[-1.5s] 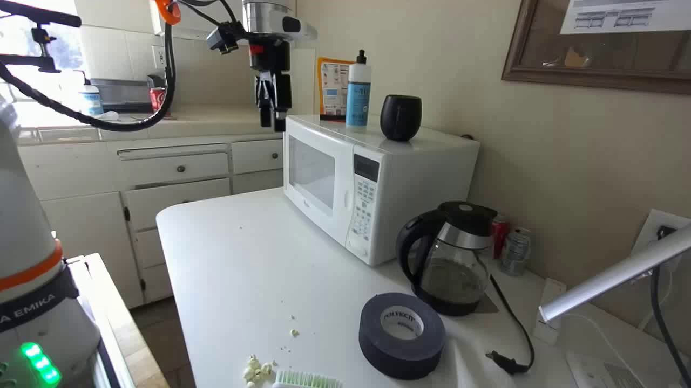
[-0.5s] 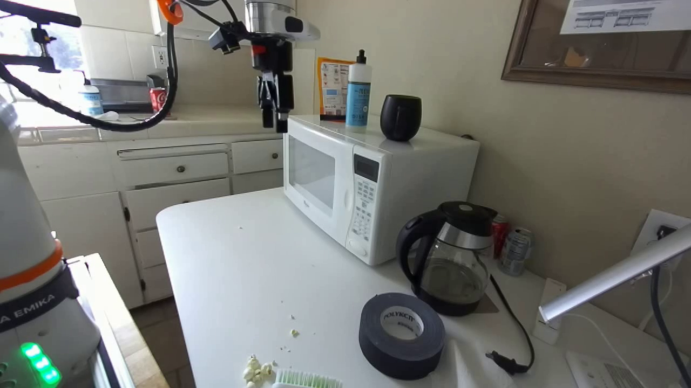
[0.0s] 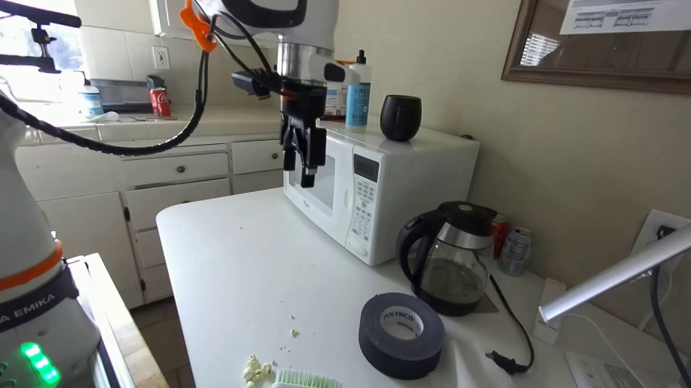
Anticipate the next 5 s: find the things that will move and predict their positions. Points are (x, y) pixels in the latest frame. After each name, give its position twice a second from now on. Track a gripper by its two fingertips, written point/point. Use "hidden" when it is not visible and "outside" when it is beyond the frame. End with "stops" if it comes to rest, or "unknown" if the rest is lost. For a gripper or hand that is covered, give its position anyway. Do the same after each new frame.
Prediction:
white and green scrub brush: (308, 383) (308, 383) (308, 383) (308, 383) (308, 383) (308, 383) (308, 383) hidden hidden hidden (335, 386)
gripper: (308, 185)/(290, 170) (309, 263)/(297, 232) (310, 268)/(298, 236) (297, 356)/(285, 303) outside/(286, 364) outside/(289, 367) outside/(309, 386) outside outside outside outside

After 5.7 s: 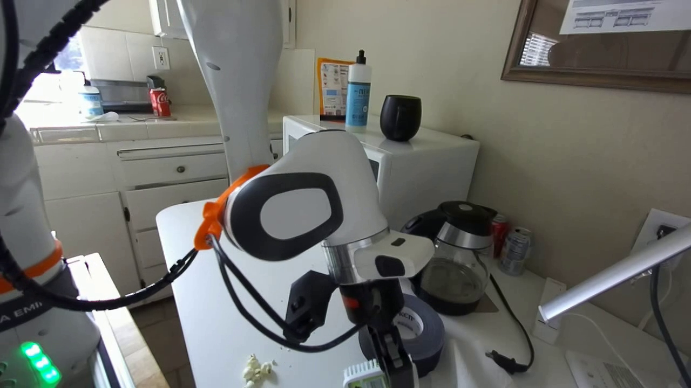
white and green scrub brush: (373, 377) (380, 361) (378, 322) (378, 314) (384, 295) (388, 291) (390, 293) (393, 295) (386, 298) (380, 300) (376, 302)
gripper: outside (410, 382)/(405, 374) (402, 321)/(398, 320) (395, 308)/(392, 310) (407, 285)/(405, 291) (392, 229)/(391, 239) (411, 275)/(409, 283) (409, 272)/(408, 279) (400, 274)/(398, 281) (393, 278)/(391, 286) (392, 276)/(390, 284)

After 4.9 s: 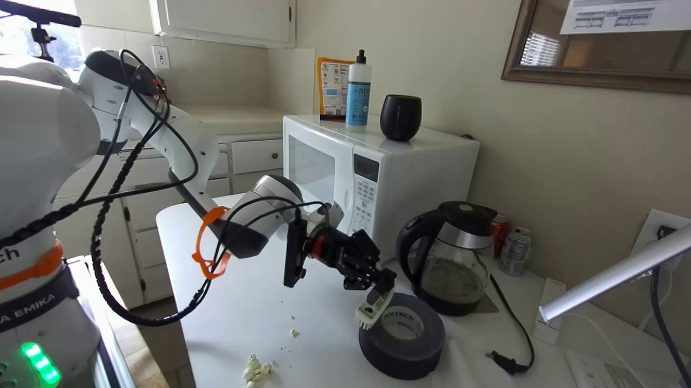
gripper: (392, 278)/(390, 286) (393, 271)/(391, 279) (394, 276)/(392, 287) (397, 262)/(389, 294) (391, 253)/(382, 291) (380, 250)/(372, 286) (381, 243)/(367, 271) (397, 233)/(374, 256) (395, 242)/(364, 256) (373, 258)/(338, 262) (356, 278)/(320, 274)

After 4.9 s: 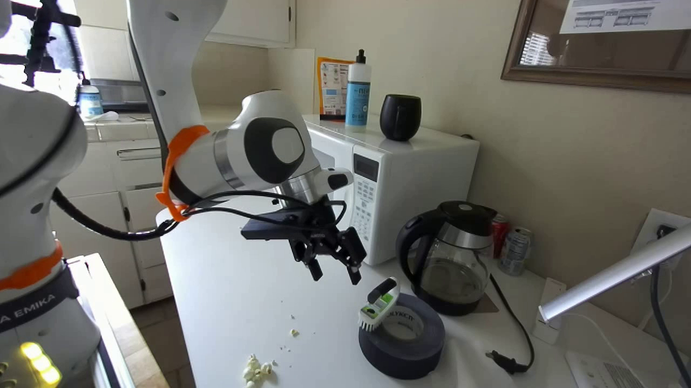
gripper: (355, 280)/(319, 277) (356, 276)/(321, 272) (361, 284)/(326, 277) (394, 251)/(350, 244) (402, 240)/(357, 230) (402, 264)/(354, 252) (385, 279)/(339, 262) (388, 303)/(342, 280) (399, 302)/(356, 279) stops

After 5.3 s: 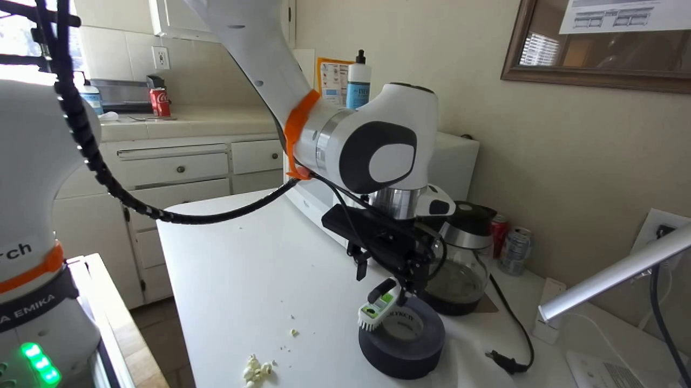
white and green scrub brush: (379, 305) (379, 305) (380, 307) (378, 312) (365, 319) hidden hidden hidden hidden hidden hidden
gripper: (399, 303)/(361, 280) (396, 314)/(365, 292) (392, 317)/(373, 303) (394, 317)/(377, 305) (376, 338)/(358, 323) outside/(335, 375) outside outside outside outside outside

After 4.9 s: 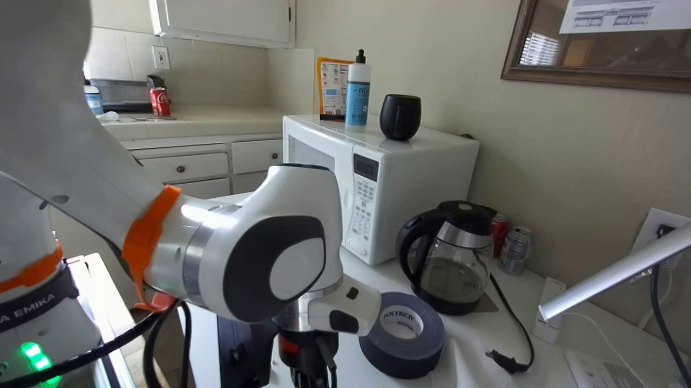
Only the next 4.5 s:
white and green scrub brush: hidden (302, 383) (291, 352) (289, 336) (289, 323) (289, 308) (288, 273) (288, 246) (276, 267) (285, 284)
gripper: outside outside/(309, 385) (303, 359)/(288, 345) (297, 326)/(282, 315) (309, 314)/(294, 304) (306, 313)/(291, 303) (298, 281)/(289, 269) (293, 246)/(290, 236) (275, 281)/(279, 272) (284, 289)/(293, 279)

